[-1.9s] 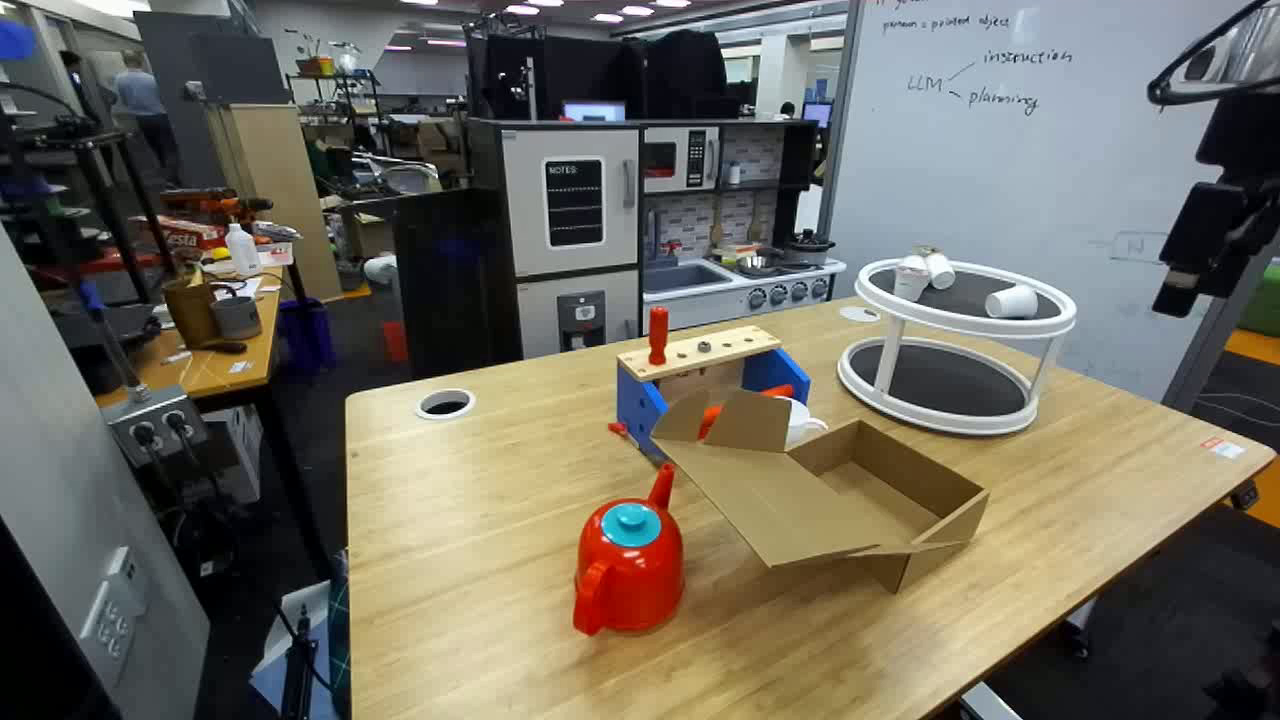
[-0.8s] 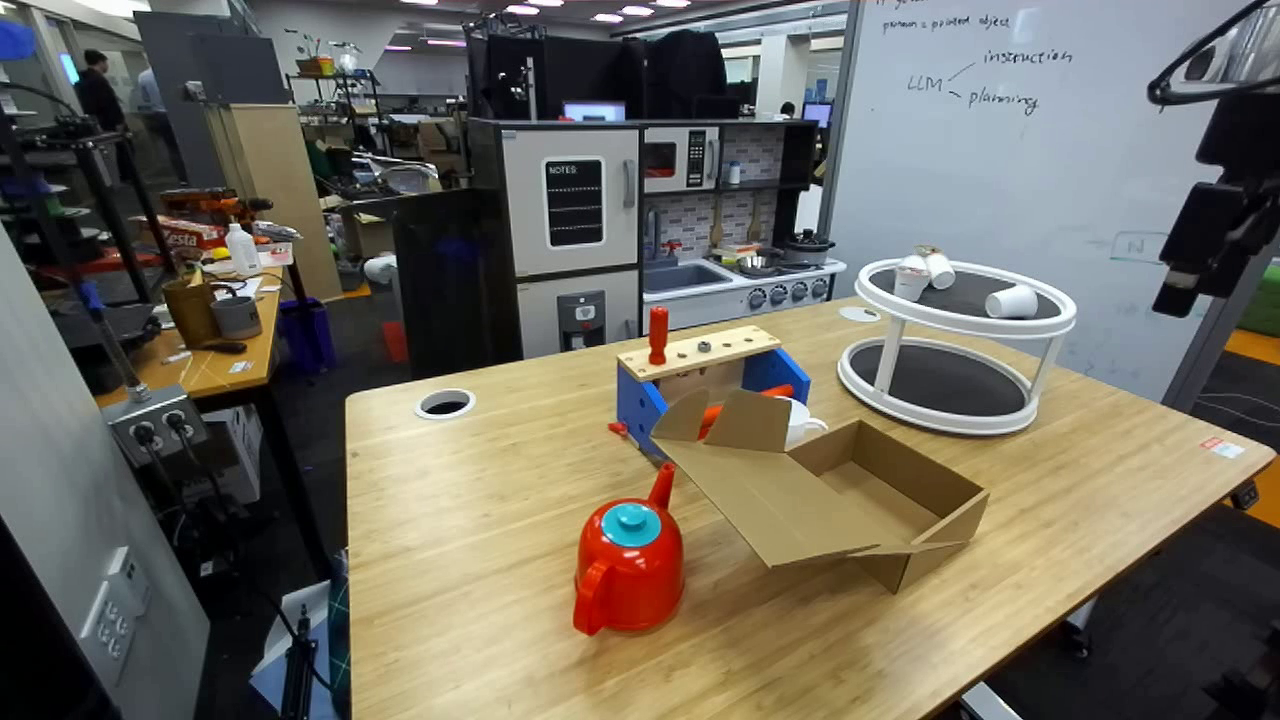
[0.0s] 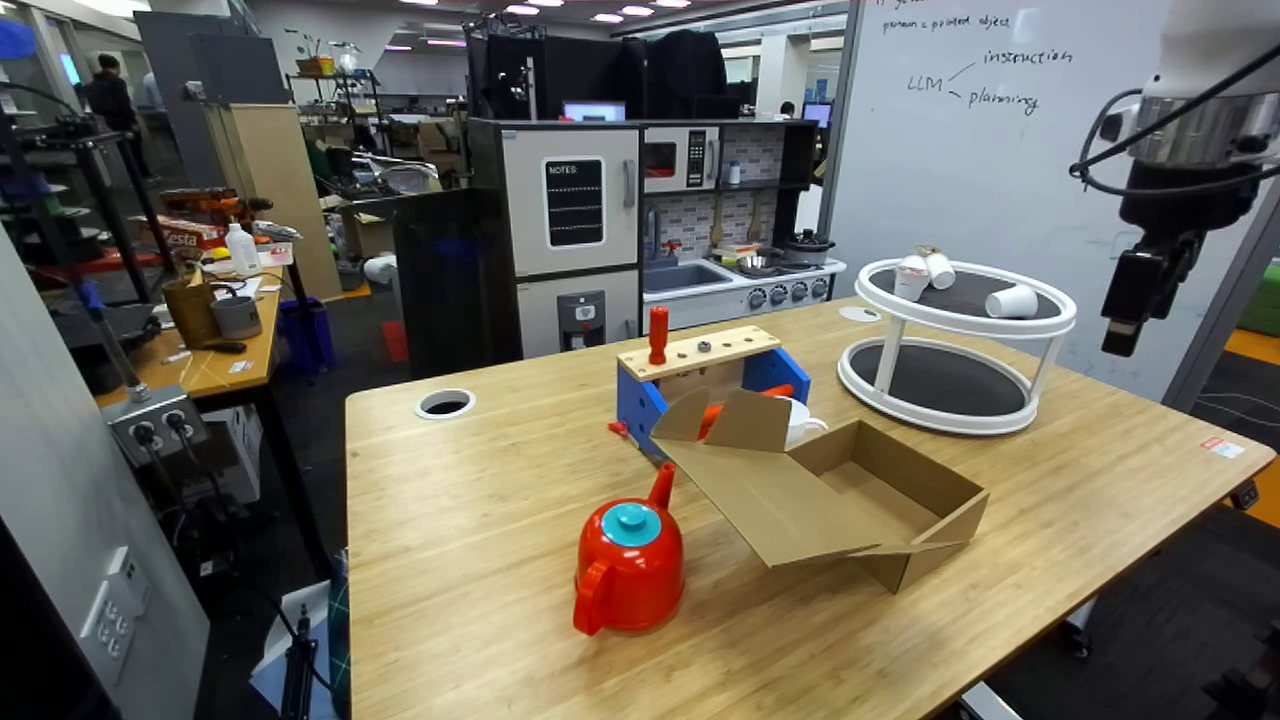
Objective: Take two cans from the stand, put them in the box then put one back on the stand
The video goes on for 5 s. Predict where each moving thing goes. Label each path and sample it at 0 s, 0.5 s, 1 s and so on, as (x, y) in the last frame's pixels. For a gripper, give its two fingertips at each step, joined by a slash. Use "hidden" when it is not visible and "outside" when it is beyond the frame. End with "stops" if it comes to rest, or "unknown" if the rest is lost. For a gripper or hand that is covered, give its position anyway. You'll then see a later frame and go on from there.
gripper: (1147, 315)/(1118, 351) (1112, 315)/(1074, 335) (1077, 302)/(1028, 319) (1071, 296)/(1021, 311) (1071, 296)/(1021, 311) (1065, 287)/(1017, 306) (1013, 265)/(966, 284) (961, 263)/(912, 278) (958, 260)/(908, 273) (959, 264)/(908, 277) (965, 271)/(913, 285)

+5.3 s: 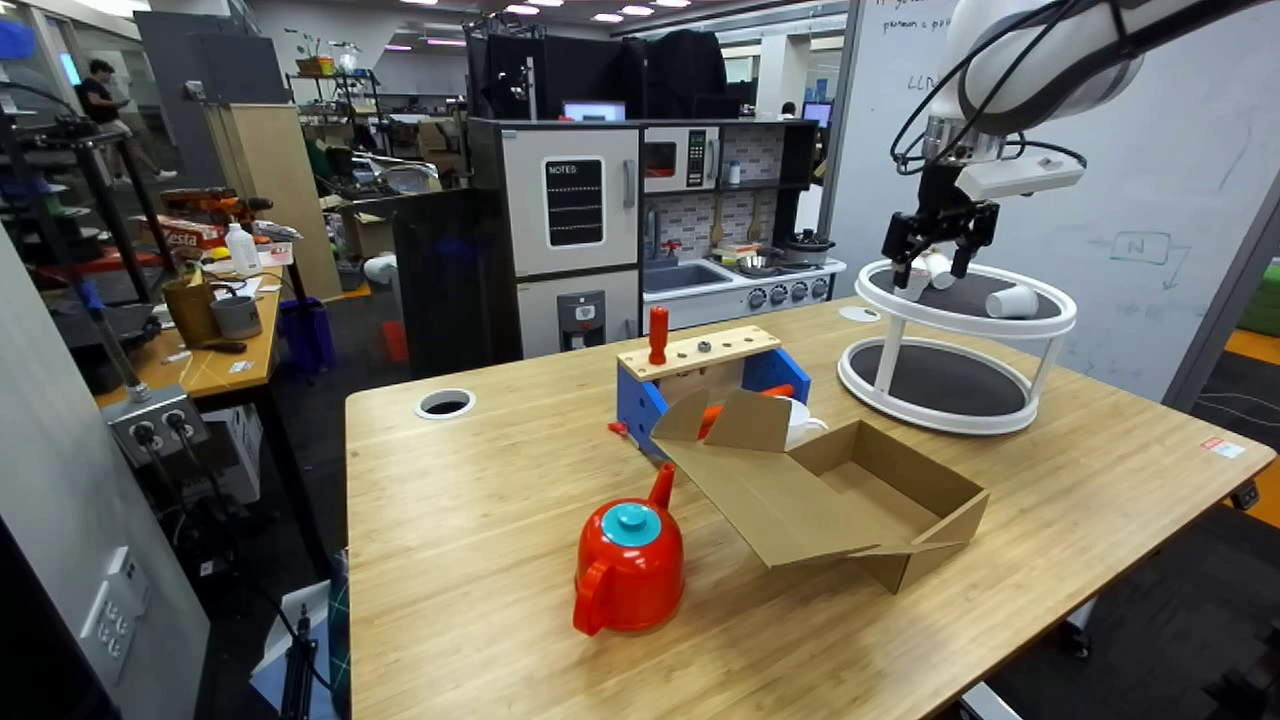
white coffee pod with orange lid: (910, 282) (910, 282) (910, 282) (910, 282) (910, 282) (910, 282) (910, 282) (910, 282) (910, 282) (913, 277) (926, 251)
gripper: (955, 277)/(903, 287) (943, 262)/(892, 270) (943, 260)/(891, 269) (953, 261)/(900, 269) (956, 264)/(903, 272) (949, 275)/(897, 284) (940, 272)/(889, 281) (942, 272)/(891, 281) (931, 280)/(902, 285) (929, 278)/(900, 284) (947, 243)/(921, 254)

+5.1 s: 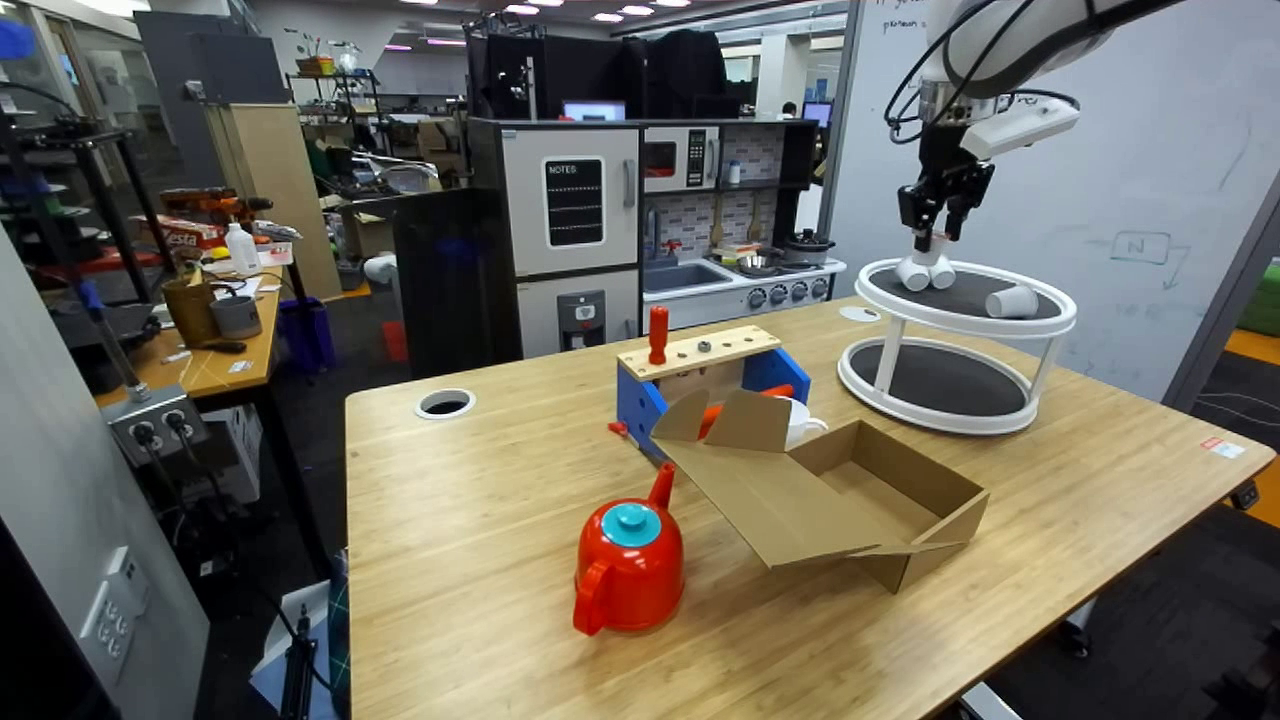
white coffee pod with orange lid: (928, 248) (937, 252) (936, 273) (929, 306) (923, 327) (929, 350) (930, 380) (926, 401) (922, 420) (913, 446) (896, 467)
gripper: (950, 240)/(924, 251) (961, 241)/(939, 254) (957, 263)/(942, 277) (944, 290)/(936, 306) (935, 311)/(932, 329) (939, 336)/(942, 350) (940, 368)/(942, 387) (920, 364)/(922, 384) (931, 397)/(936, 419) (919, 424)/(927, 448) (902, 454)/(905, 478)

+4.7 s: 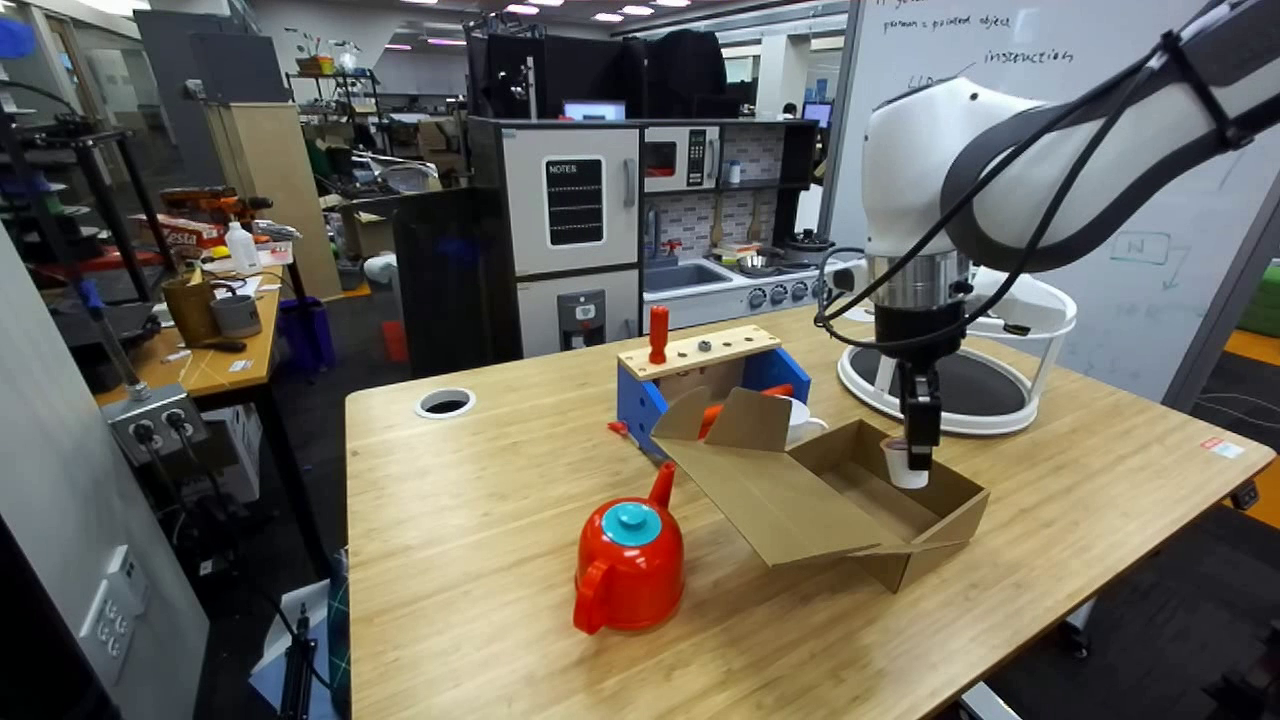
white coffee pod with orange lid: (906, 462) (887, 471) (879, 469) (860, 462) (850, 464) (852, 461) (848, 476) (848, 476) (848, 476) (850, 475) (861, 467)
gripper: (913, 442)/(919, 467) (896, 454)/(897, 478) (892, 453)/(890, 477) (874, 446)/(867, 468) (863, 451)/(855, 472) (864, 447)/(855, 468) (866, 441)/(853, 471) (866, 441)/(852, 471) (866, 441)/(852, 471) (867, 440)/(853, 471) (890, 422)/(869, 455)

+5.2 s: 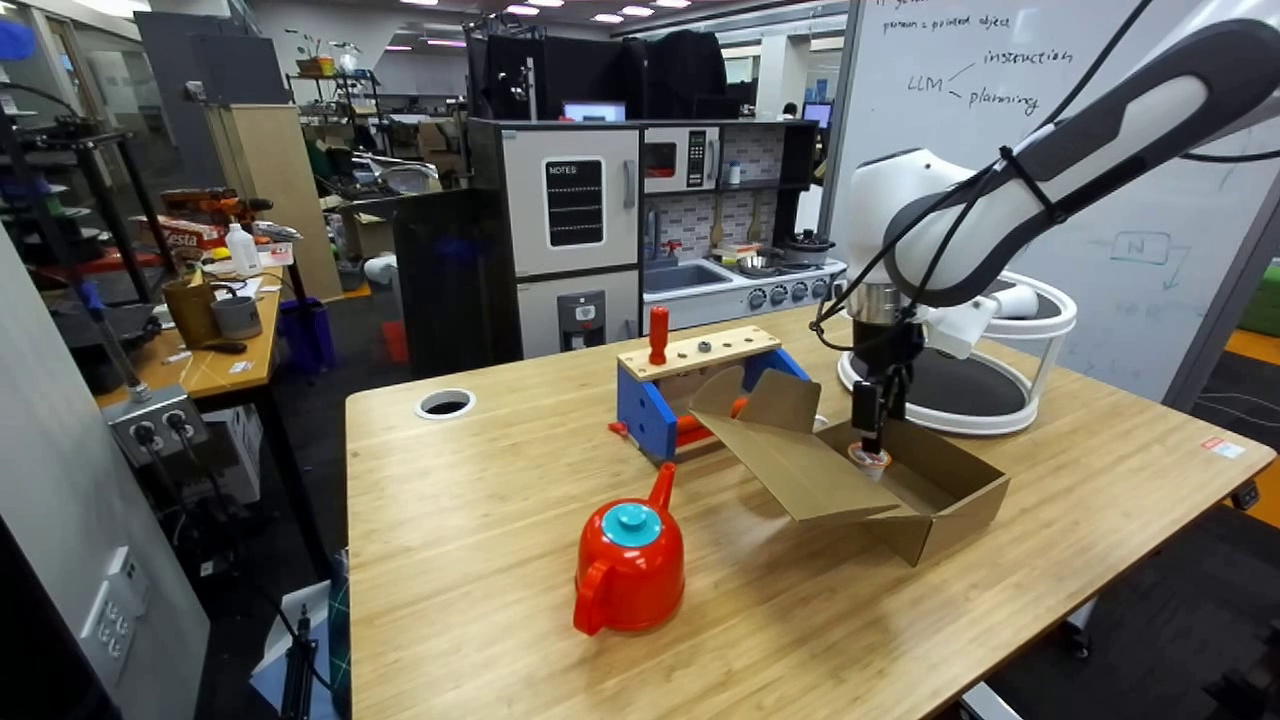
gripper: (894, 421)/(873, 452) (895, 424)/(874, 454) (869, 420)/(858, 455) (881, 366)/(856, 390) (908, 348)/(862, 360) (908, 342)/(858, 351) (899, 335)/(852, 346) (894, 317)/(848, 326) (912, 282)/(861, 282) (966, 271)/(905, 272) (996, 271)/(929, 274)

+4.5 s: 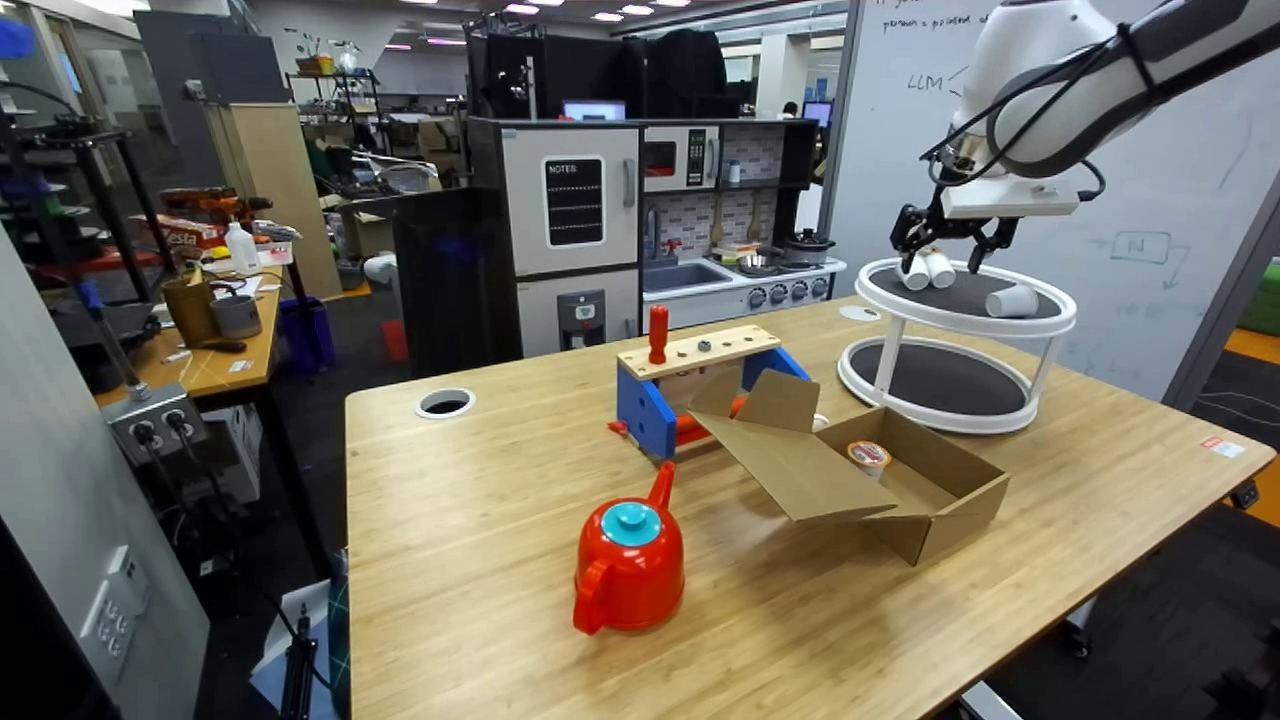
white coffee pod: (1012, 302) (1016, 299) (1020, 296) (1034, 301) stops
beige coffee pod: (926, 260) (922, 260) (919, 260) (912, 260) (912, 260) (912, 260) (910, 260) stops
gripper: (968, 271)/(907, 273) (997, 271)/(930, 275) (992, 301)/(925, 300) (1003, 292)/(936, 287) (992, 287)/(926, 283) (1014, 285)/(946, 281) (1017, 287)/(949, 284) (1029, 294)/(960, 295) (1012, 273)/(944, 274) (1010, 250)/(942, 250) (1011, 250)/(942, 250)

